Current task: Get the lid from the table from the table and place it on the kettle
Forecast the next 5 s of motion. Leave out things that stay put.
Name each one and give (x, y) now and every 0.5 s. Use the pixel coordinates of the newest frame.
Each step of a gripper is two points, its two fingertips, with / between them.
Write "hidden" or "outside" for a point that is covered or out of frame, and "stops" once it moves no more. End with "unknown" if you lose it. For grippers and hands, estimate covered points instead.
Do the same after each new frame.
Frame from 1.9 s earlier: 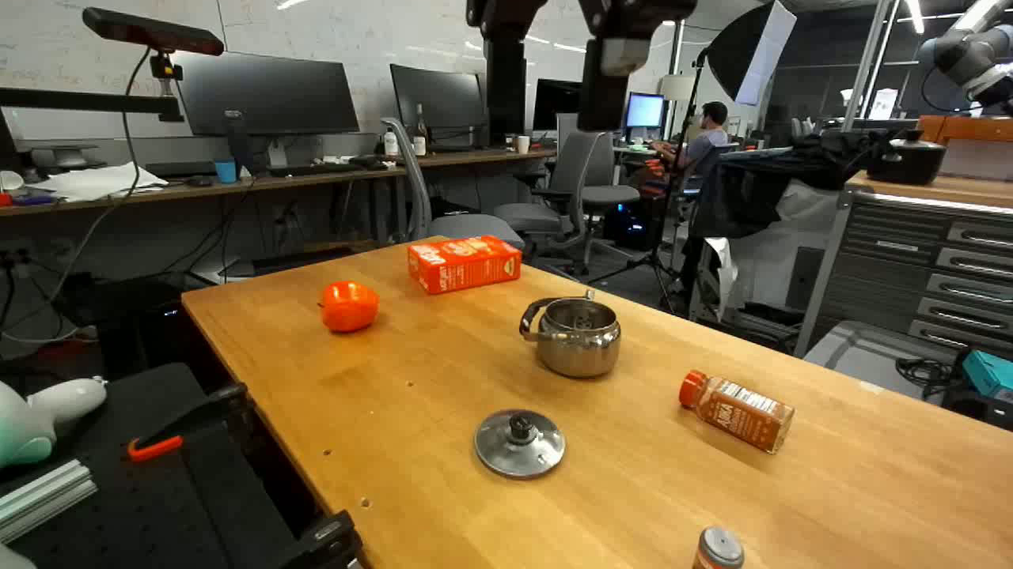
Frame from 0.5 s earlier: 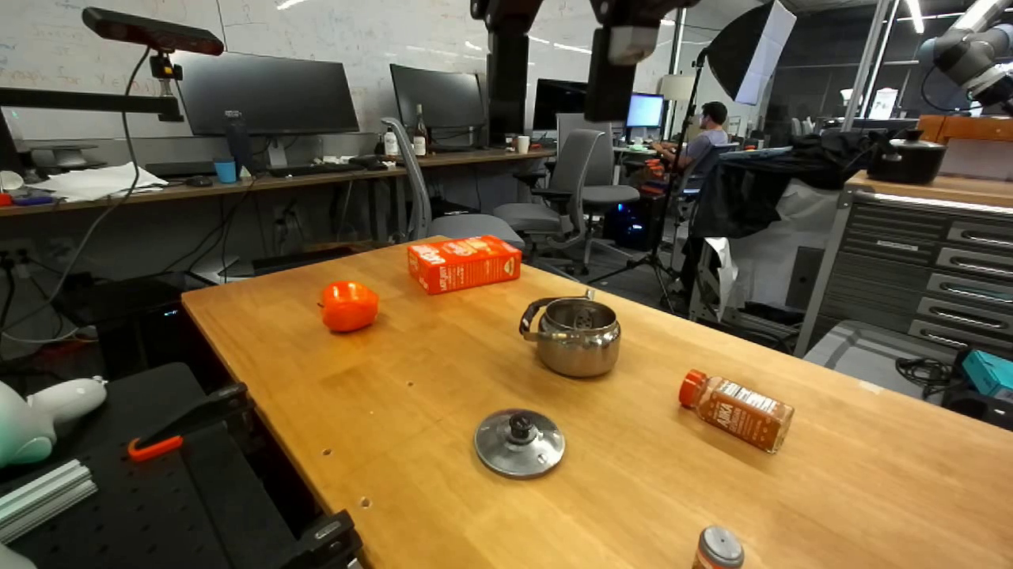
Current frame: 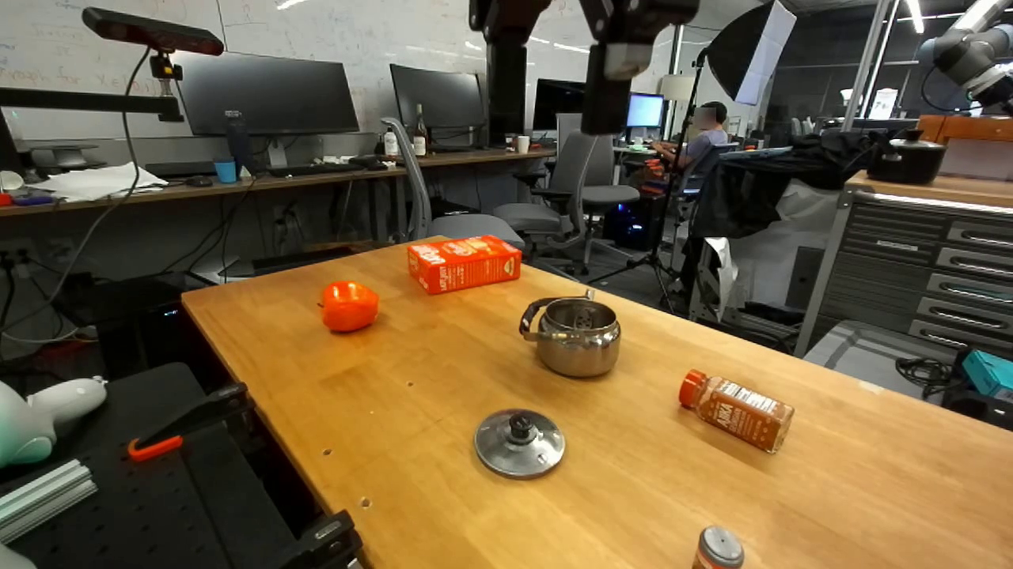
gripper: (606, 133)/(513, 114) (626, 162)/(532, 139) (601, 207)/(517, 178) (571, 300)/(500, 266) (573, 334)/(501, 299) (559, 359)/(487, 318) (558, 372)/(488, 327) (566, 384)/(497, 340) (558, 398)/(491, 356) (556, 421)/(491, 376) (554, 435)/(491, 388)

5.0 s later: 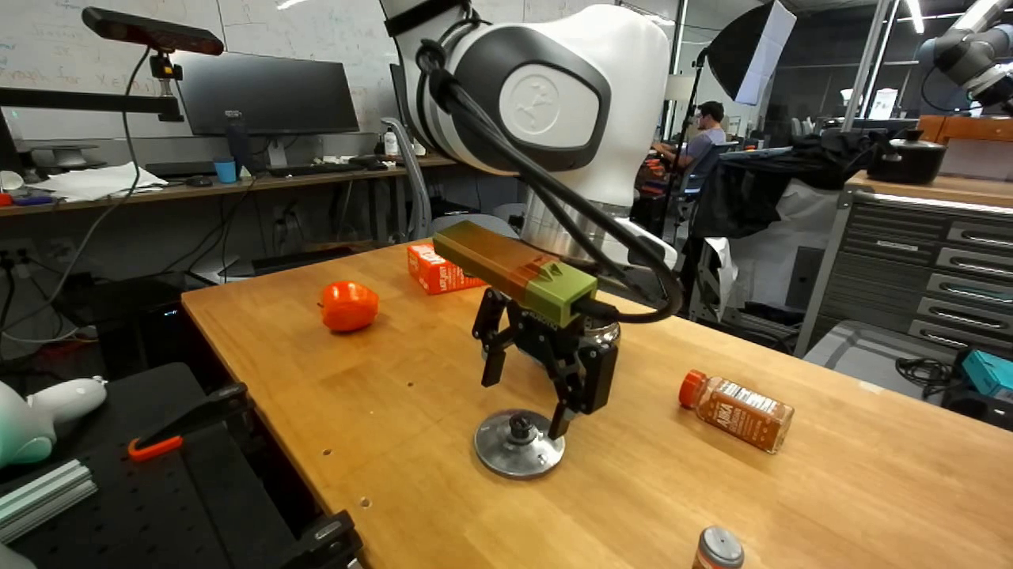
round metal lid with black knob: (519, 443) (522, 444) (525, 446) (527, 447) (525, 447) (533, 424) (543, 387) (552, 347) (561, 306) (573, 274) (584, 251)
gripper: (554, 435)/(491, 388) (555, 443)/(495, 396) (543, 445)/(506, 415) (535, 439)/(517, 424) (533, 439)/(515, 425) (540, 420)/(522, 406) (556, 374)/(537, 360) (562, 337)/(543, 324) (571, 293)/(553, 282) (582, 260)/(564, 251) (593, 238)/(576, 230)

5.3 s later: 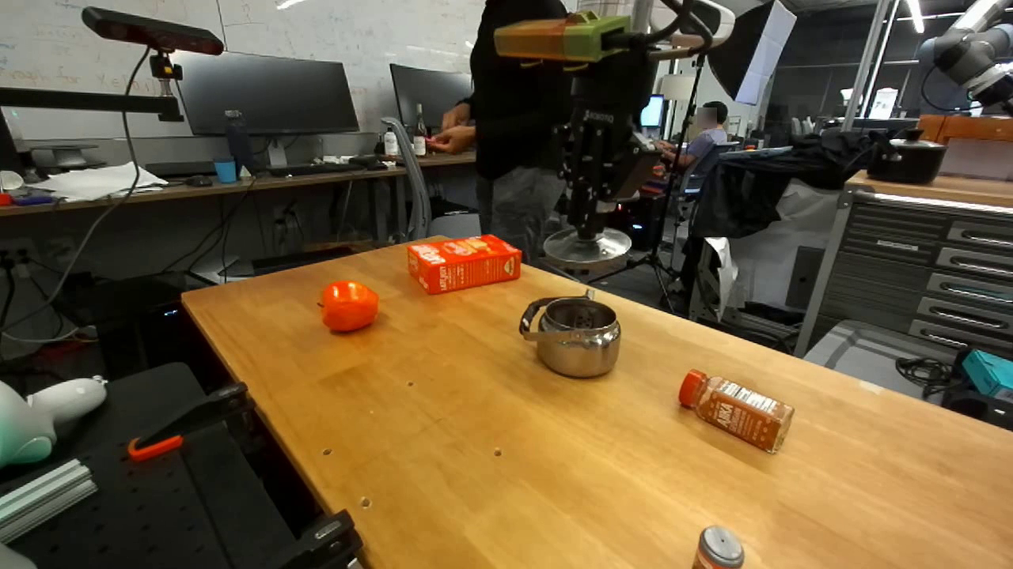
round metal lid with black knob: (587, 245) (593, 246) (588, 266) (581, 287) (582, 295) (587, 295) (587, 301) (586, 306) (585, 308) (576, 311) (573, 313)
gripper: (594, 234)/(578, 226) (600, 236)/(585, 229) (601, 251)/(587, 244) (588, 279)/(574, 271) (588, 288)/(575, 280) (593, 287)/(580, 279) (596, 295)/(584, 286) (594, 301)/(581, 293) (592, 301)/(580, 293) (583, 306)/(571, 298) (580, 307)/(568, 298)

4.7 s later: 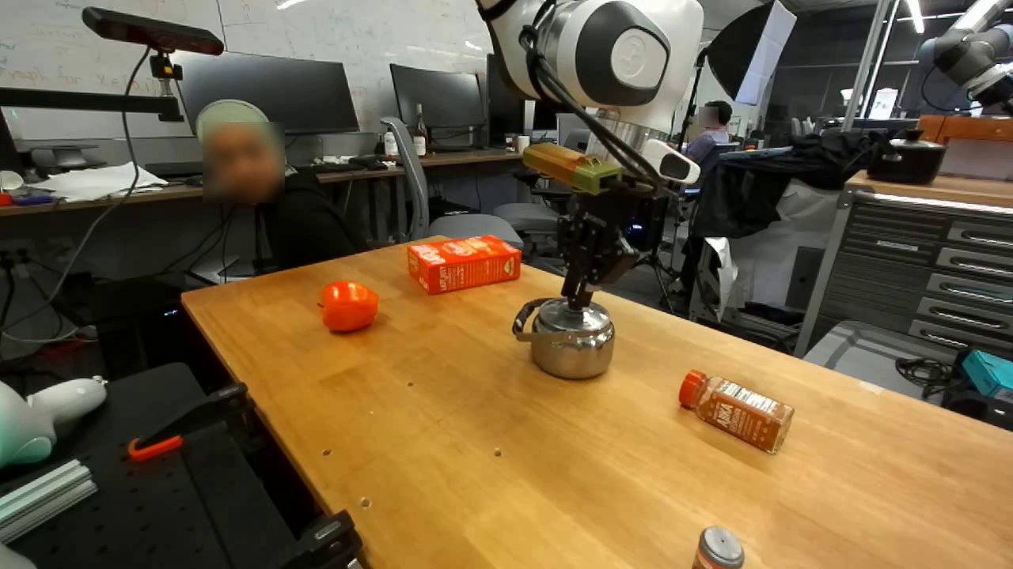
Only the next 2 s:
gripper: (581, 307)/(569, 298) (581, 312)/(562, 298) (589, 305)/(548, 276) (577, 293)/(526, 267) (575, 286)/(510, 266)

